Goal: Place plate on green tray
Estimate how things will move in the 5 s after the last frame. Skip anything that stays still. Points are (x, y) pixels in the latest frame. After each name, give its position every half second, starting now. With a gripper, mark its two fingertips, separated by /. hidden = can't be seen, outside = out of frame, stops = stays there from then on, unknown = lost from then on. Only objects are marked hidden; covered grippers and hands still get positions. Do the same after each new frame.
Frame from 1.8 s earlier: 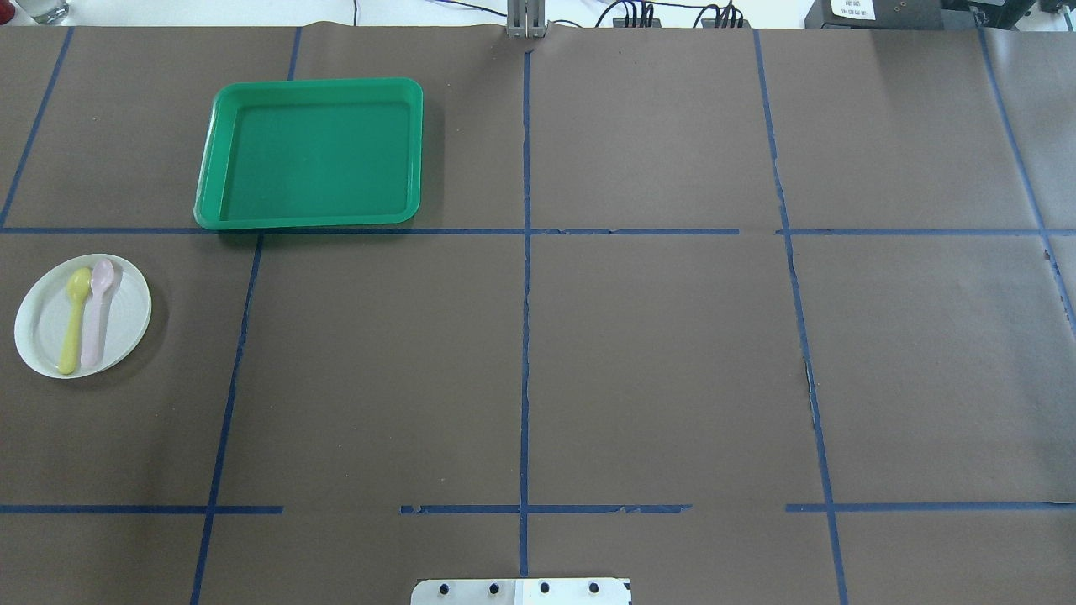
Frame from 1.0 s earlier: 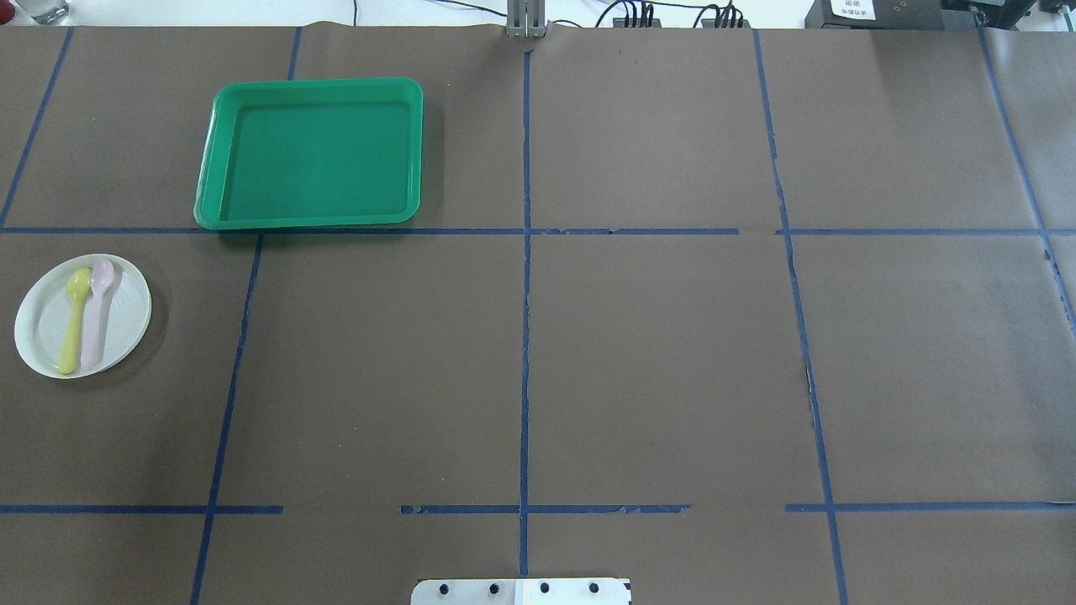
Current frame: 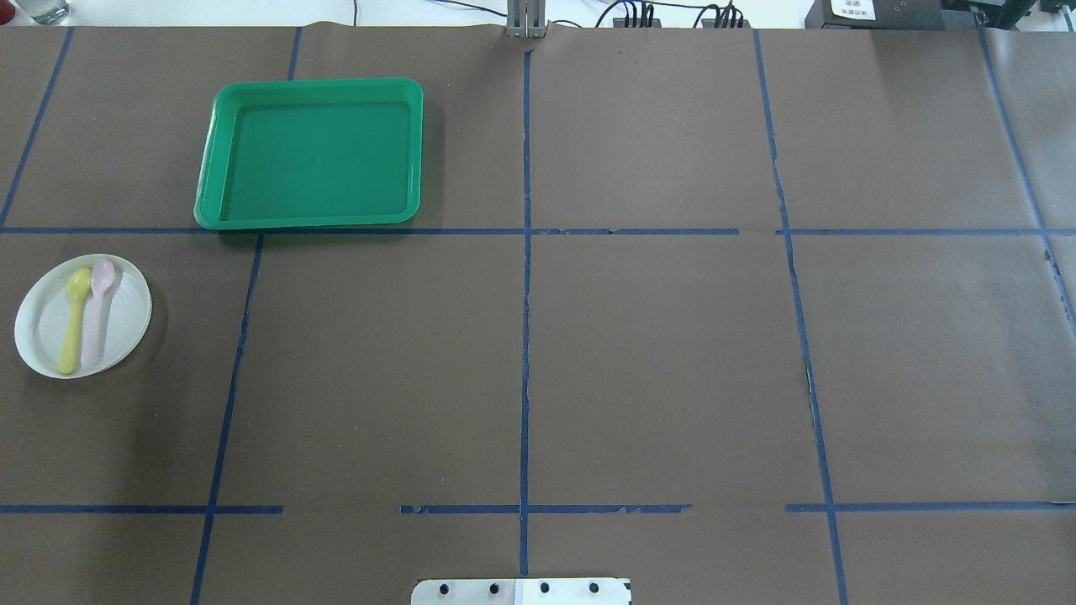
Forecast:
white plate: (82, 316) (82, 316) (82, 316) (82, 316) (83, 316) (87, 320) (90, 324) (74, 317) (73, 297) (154, 240) (236, 182)
yellow plastic spoon: (74, 319) (74, 319) (74, 319) (74, 319) (74, 319) (78, 322) (81, 324) (66, 318) (63, 301) (143, 244) (223, 187)
pink plastic spoon: (97, 311) (97, 311) (97, 311) (97, 311) (98, 311) (103, 314) (107, 317) (92, 312) (89, 292) (167, 234) (245, 176)
black robot gripper: outside (48, 305)/(1, 314) (57, 318)/(10, 323) (54, 320)/(12, 325) (50, 323)/(14, 328) (44, 324)/(22, 328) (37, 323)/(29, 327) (20, 317)/(15, 320) (17, 301)/(14, 306) (101, 250)/(97, 255) (184, 199)/(179, 203)

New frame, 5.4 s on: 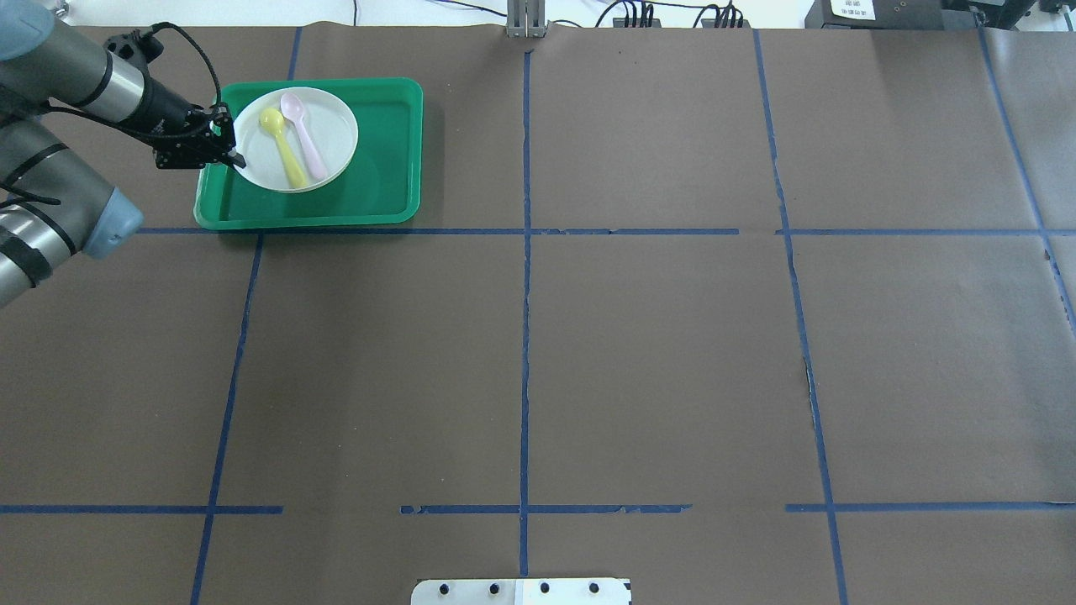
white plate: (296, 140) (314, 144) stops
yellow plastic spoon: (282, 145) (303, 151) (311, 158) stops
pink plastic spoon: (303, 133) (320, 139) (330, 145) stops
black robot gripper: (245, 161)/(240, 165) (267, 167)/(260, 173) (277, 156)/(251, 179) (279, 138)/(231, 173) (218, 114)/(155, 133) (168, 97)/(96, 104) outside outside outside outside outside

